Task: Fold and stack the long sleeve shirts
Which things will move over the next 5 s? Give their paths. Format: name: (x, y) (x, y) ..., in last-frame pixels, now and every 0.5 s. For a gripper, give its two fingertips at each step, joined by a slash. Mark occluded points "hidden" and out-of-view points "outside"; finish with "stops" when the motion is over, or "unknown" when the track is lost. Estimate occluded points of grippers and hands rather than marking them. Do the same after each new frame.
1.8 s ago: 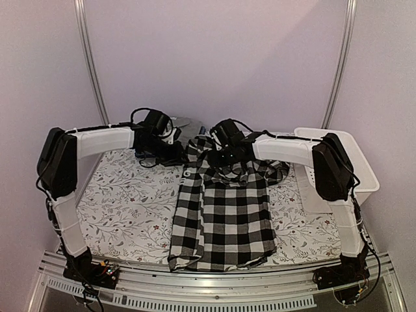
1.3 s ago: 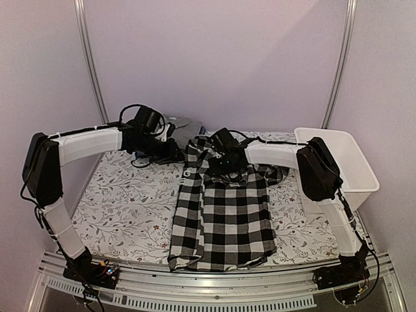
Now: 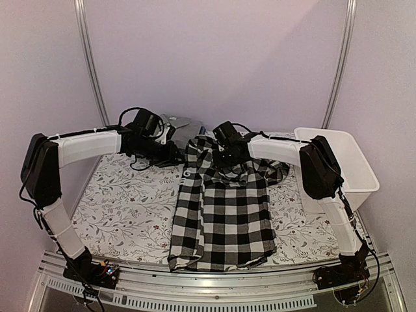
robot's left gripper: (179, 163)/(184, 161) (178, 163)/(184, 161) (178, 163)/(184, 161) (177, 162)/(182, 160) (176, 162)/(182, 160) (176, 169)/(181, 168) (179, 173)/(184, 171) (195, 158)/(199, 157) (195, 148)/(198, 147) stops
robot's right gripper: (216, 163)/(224, 161) (217, 167)/(226, 165) (223, 166)/(223, 166) (215, 157)/(215, 157) (201, 191)/(201, 191) (198, 213)/(198, 213) (193, 216)/(193, 216) (201, 214)/(201, 214) (204, 214)/(204, 214) (202, 224)/(202, 224) (194, 223)/(200, 219)

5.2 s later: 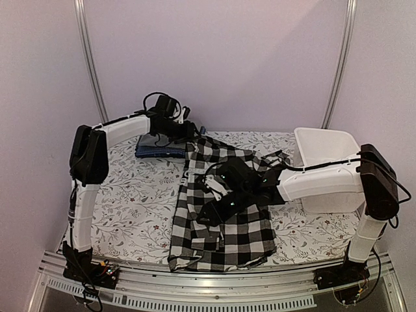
robot's left gripper: (190, 139)/(200, 137) (177, 157)/(187, 154) (164, 182)/(173, 178) (160, 185)/(169, 181) (161, 187)/(170, 183) (162, 186)/(171, 182) (162, 186)/(171, 182) (163, 187)/(172, 183) (164, 190)/(173, 186) (169, 182)/(179, 178) (191, 186)/(202, 184)
robot's right gripper: (196, 223)/(206, 217) (195, 225)/(205, 219) (186, 245)/(197, 240) (189, 250)/(198, 247) (193, 249)/(198, 248) (195, 247)/(195, 247) (186, 246)/(186, 246) (182, 250)/(182, 250) (177, 251)/(177, 251) (198, 233)/(214, 228) (246, 235)/(263, 232)

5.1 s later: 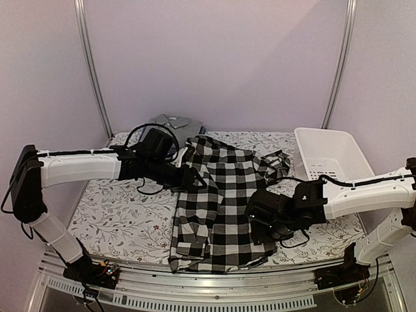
robot's left gripper: (195, 188)/(206, 187) (219, 217)/(230, 218) (220, 225)/(231, 226) (220, 226)/(231, 227) (195, 204)/(207, 203) (206, 219)/(215, 220) (219, 239)/(228, 242) (215, 240)/(224, 244) (221, 246)/(221, 246) stops
robot's right gripper: (251, 237)/(268, 235) (266, 251)/(283, 251) (269, 244)/(270, 244) (253, 239)/(253, 239) (207, 239)/(216, 237) (228, 204)/(243, 203) (256, 178)/(271, 180) (261, 166)/(277, 167) (264, 166)/(280, 166) (272, 166)/(283, 166) (272, 161)/(284, 161)

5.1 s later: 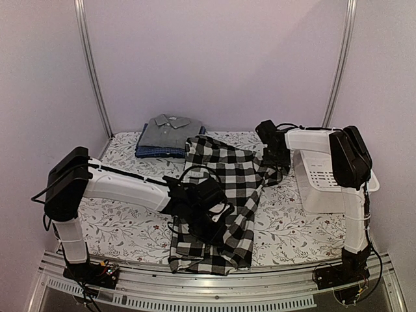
black and white checked shirt: (219, 203) (219, 203) (220, 203) (220, 203) (220, 203) (221, 202) (221, 201) (220, 200) (214, 197) (209, 198) (209, 201)
robot's left gripper: (222, 245)/(222, 245) (222, 245)/(222, 245) (224, 244)/(224, 244) (224, 244)/(224, 244) (226, 243)/(226, 243) (227, 243)/(227, 243) (228, 242)/(228, 242) (242, 242)/(242, 242) (222, 252)/(222, 252) (206, 258)/(206, 258) (200, 262)/(206, 262)
robot's right gripper: (272, 161)/(284, 161) (270, 161)/(285, 161) (270, 159)/(285, 158) (273, 164)/(282, 164) (276, 161)/(277, 161) (272, 164)/(284, 163) (276, 157)/(277, 157) (266, 111)/(266, 111) (220, 95)/(220, 95) (201, 101)/(202, 101) (203, 110)/(204, 110)

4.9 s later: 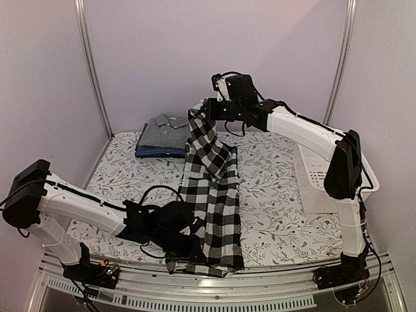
black and white checked shirt: (209, 200) (209, 209) (209, 210) (209, 211) (209, 211) (209, 211) (209, 211) (209, 211) (213, 212) (217, 214) (223, 212)
robot's left gripper: (202, 261)/(206, 261) (195, 235)/(203, 234) (184, 187)/(191, 183) (192, 192)/(199, 188) (193, 191)/(198, 189) (196, 186)/(200, 185) (191, 174)/(196, 173) (177, 169)/(182, 167) (182, 169)/(187, 168) (197, 168)/(202, 167) (211, 156)/(217, 155)
robot's right gripper: (203, 109)/(203, 109) (211, 131)/(212, 131) (223, 210)/(224, 210) (221, 223)/(222, 223) (222, 220)/(236, 221) (222, 222)/(226, 222) (234, 198)/(245, 199) (236, 171)/(247, 174) (230, 168)/(237, 169) (258, 173)/(258, 173) (256, 168)/(268, 170)

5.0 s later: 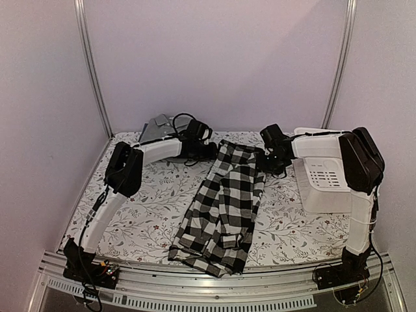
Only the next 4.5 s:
folded grey collared shirt: (168, 132) (161, 131) (152, 131) stops
folded blue checked shirt: (168, 142) (163, 142) (153, 142) stops
robot's left gripper: (211, 156)/(218, 155) (192, 150)/(199, 147) (186, 151)/(192, 148) (182, 173)/(190, 170) (187, 216)/(196, 214) (194, 234)/(194, 234) (191, 238)/(191, 238) (190, 237)/(191, 237) (185, 221)/(193, 220) (188, 202)/(195, 201)
robot's right gripper: (256, 168)/(268, 170) (250, 156)/(265, 158) (255, 161)/(269, 163) (242, 152)/(258, 152) (232, 140)/(249, 139) (208, 142)/(212, 142) (200, 157)/(203, 158) (212, 152)/(215, 153) (212, 135)/(218, 138) (215, 162)/(219, 163)

